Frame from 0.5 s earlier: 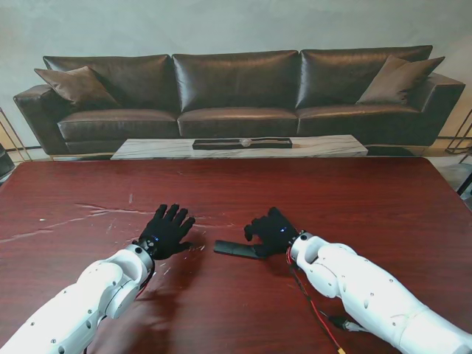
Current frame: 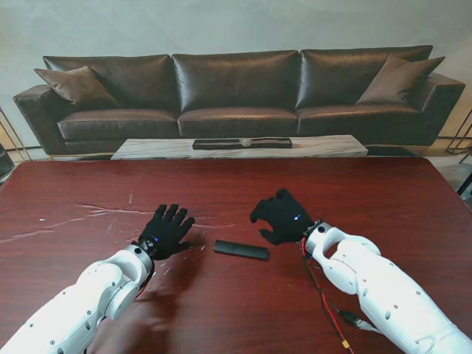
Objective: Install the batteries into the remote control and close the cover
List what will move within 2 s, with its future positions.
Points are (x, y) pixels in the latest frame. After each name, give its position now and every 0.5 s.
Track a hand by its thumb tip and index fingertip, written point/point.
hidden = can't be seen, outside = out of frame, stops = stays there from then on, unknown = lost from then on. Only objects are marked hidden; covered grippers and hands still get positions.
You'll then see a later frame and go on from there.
right robot hand: (260, 232)/(253, 221) (285, 249)/(277, 227) (293, 258)/(286, 234) (296, 262)/(289, 236) (296, 262)/(290, 236)

